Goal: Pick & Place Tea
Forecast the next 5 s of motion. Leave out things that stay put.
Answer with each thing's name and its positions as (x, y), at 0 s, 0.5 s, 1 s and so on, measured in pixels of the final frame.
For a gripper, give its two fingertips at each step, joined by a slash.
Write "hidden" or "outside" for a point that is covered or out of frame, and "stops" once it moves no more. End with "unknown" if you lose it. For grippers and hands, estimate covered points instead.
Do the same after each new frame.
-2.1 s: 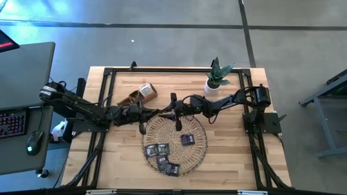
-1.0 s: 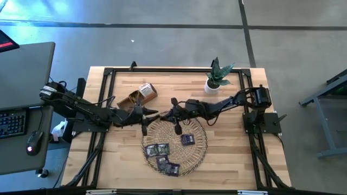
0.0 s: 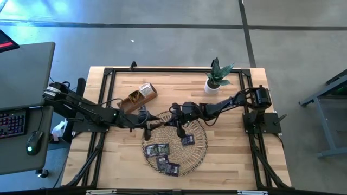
green tea packet: (162, 123) (162, 123) (153, 116) (143, 106) (135, 100) (132, 98) (133, 98) hidden hidden hidden hidden
robot's left gripper: (160, 119)/(162, 125) (162, 122)/(162, 124) (162, 121)/(162, 121) (145, 102)/(145, 102) (136, 96)/(136, 96) (134, 94)/(134, 94) (134, 95)/(135, 95) (132, 93)/(135, 94) (135, 92)/(139, 93) (140, 92)/(143, 93) (138, 100)/(138, 100)
robot's right gripper: (164, 125)/(164, 125) (164, 125)/(164, 125) (164, 126)/(164, 123) (181, 116)/(182, 112) stops

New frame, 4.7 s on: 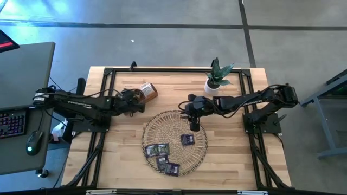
robot's left gripper: (139, 97)/(140, 98) (138, 99)/(138, 99) (133, 100)/(133, 100) (136, 100)/(136, 100) (136, 100)/(136, 100) (137, 99)/(137, 99) (141, 98)/(141, 98) (150, 100)/(150, 100) (150, 121)/(150, 122) (156, 142)/(156, 149) (156, 141)/(157, 147)
robot's right gripper: (181, 118)/(180, 114) (180, 117)/(180, 114) (180, 117)/(180, 114) (180, 117)/(180, 114) (180, 117)/(180, 114) (180, 117)/(180, 114) (180, 117)/(180, 114) (180, 120)/(180, 116) (179, 128)/(179, 125) stops

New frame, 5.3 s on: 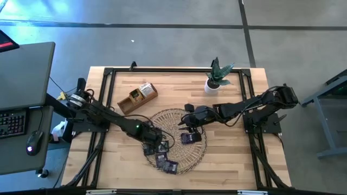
robot's left gripper: (154, 137)/(155, 144) (154, 141)/(155, 147) (154, 148)/(154, 149) (155, 139)/(155, 139) (151, 136)/(152, 140) (158, 137)/(159, 143) (156, 140)/(157, 145) (157, 144)/(158, 149) (157, 142)/(159, 147) (165, 138)/(164, 144) (167, 149)/(165, 155)
robot's right gripper: (179, 129)/(178, 126) (179, 129)/(178, 126) (179, 129)/(178, 126) (178, 131)/(177, 127) (170, 139)/(169, 136) (170, 148)/(168, 145) (168, 149)/(166, 146) (167, 148)/(164, 145) (165, 142)/(165, 142) (174, 150)/(174, 150) (169, 155)/(169, 155)

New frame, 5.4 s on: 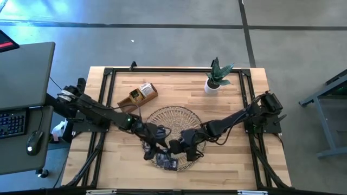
green tea packet: (167, 152) (166, 144) (166, 135) (154, 120) (131, 101) (129, 100) hidden (125, 102) stops
robot's left gripper: (168, 148)/(166, 154) (168, 149)/(166, 153) (165, 150)/(165, 150) (154, 121)/(154, 121) (133, 100)/(134, 100) (128, 97)/(129, 97) (127, 99)/(127, 99) (124, 96)/(128, 98) (140, 99)/(143, 102) (152, 135)/(153, 140) (153, 139)/(153, 144)
robot's right gripper: (168, 153)/(168, 153) (167, 149)/(167, 149) (167, 145)/(165, 145) (176, 123)/(174, 122) (175, 120)/(174, 118) (175, 122)/(174, 120) (175, 122)/(174, 121) (175, 125)/(174, 124) (173, 125)/(172, 123) (173, 134)/(171, 130) (172, 142)/(170, 137)

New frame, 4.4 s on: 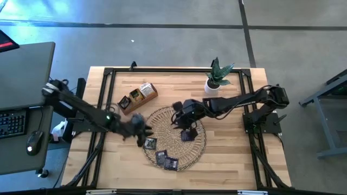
green tea packet: (150, 144) (150, 144) (150, 144) (150, 144) (151, 144) hidden (130, 101) (128, 100) (126, 100) stops
round woven tray: (173, 139) (173, 139) (173, 139) (174, 138) (174, 137) (173, 136) (173, 133) stops
purple tea packet: (188, 135) (188, 135) (188, 135) (188, 135) (188, 133) (188, 132) (187, 129) stops
purple tea packet: (171, 164) (171, 164) (171, 164) (172, 163) (175, 162) (176, 161) (176, 158) stops
robot's left gripper: (152, 129)/(154, 133) (151, 141)/(152, 146) (153, 136)/(153, 142) (151, 140)/(151, 144) (150, 142)/(150, 143) (149, 129)/(149, 129) (133, 104)/(133, 104) (127, 104)/(127, 104) (125, 102)/(125, 102) (123, 101)/(124, 101) (121, 99)/(125, 100)
robot's right gripper: (173, 129)/(171, 125) (173, 141)/(170, 136) (173, 142)/(172, 138) (174, 141)/(173, 136) (174, 139)/(173, 134) (174, 138)/(173, 134) (173, 135)/(172, 131) stops

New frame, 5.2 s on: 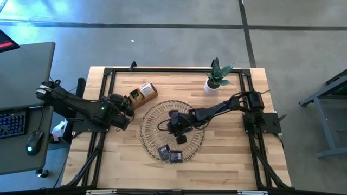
robot's left gripper: (124, 98)/(128, 100) (133, 102)/(133, 102) (124, 106)/(124, 106) (124, 104)/(124, 104) (128, 104)/(128, 104) (138, 105)/(138, 105) (139, 116)/(139, 116) (144, 106)/(147, 111) stops
robot's right gripper: (169, 134)/(167, 129) (168, 122)/(168, 121) (171, 118)/(171, 118) (171, 118)/(171, 118) (171, 118)/(171, 118) (183, 125)/(183, 125) (184, 126)/(183, 125) (184, 135)/(182, 129) (184, 132)/(182, 127) (183, 131)/(183, 131) (183, 126)/(182, 123)

